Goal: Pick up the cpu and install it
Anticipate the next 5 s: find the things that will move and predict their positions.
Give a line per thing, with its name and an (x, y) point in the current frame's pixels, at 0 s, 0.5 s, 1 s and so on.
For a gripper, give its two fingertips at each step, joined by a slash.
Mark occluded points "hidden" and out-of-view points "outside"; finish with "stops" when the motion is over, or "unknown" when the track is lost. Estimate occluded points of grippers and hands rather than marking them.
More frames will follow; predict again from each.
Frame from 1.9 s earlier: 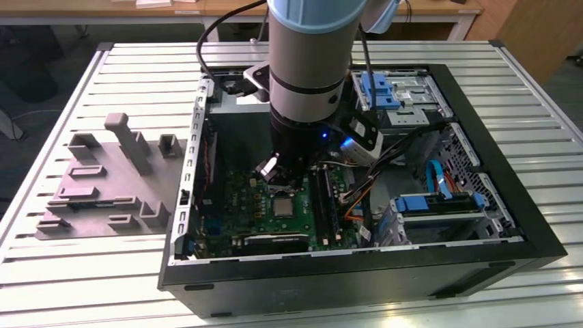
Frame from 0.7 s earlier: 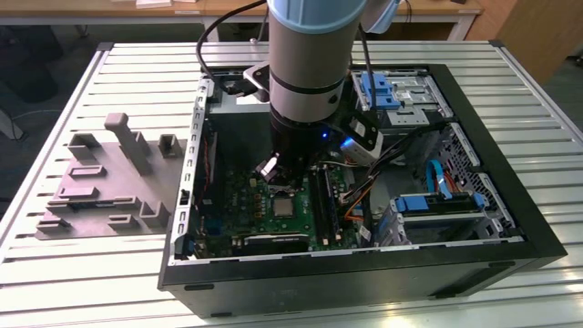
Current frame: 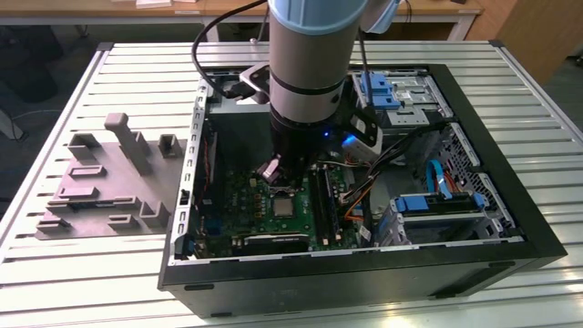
gripper: (299, 188)/(298, 188) (298, 181)/(298, 182) (300, 179)/(299, 179) (298, 180)/(298, 180) (302, 178)/(302, 179) (306, 174)/(306, 174) (307, 173)/(307, 173) (307, 174)/(307, 174) (309, 173)/(308, 173) (309, 170)/(309, 170) (309, 167)/(309, 167)

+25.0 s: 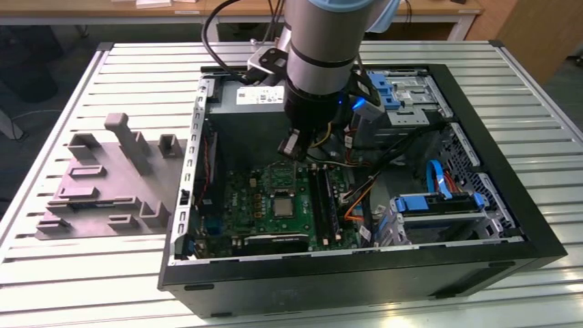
gripper: (302, 161)/(302, 161) (302, 161)/(302, 161) (302, 161)/(302, 161) (302, 161)/(302, 161) (302, 161)/(302, 162) (302, 163)/(302, 164) (302, 165)/(302, 165) (302, 167)/(302, 167) (302, 169)/(302, 169) (302, 172)/(302, 173) (303, 178)/(302, 178)

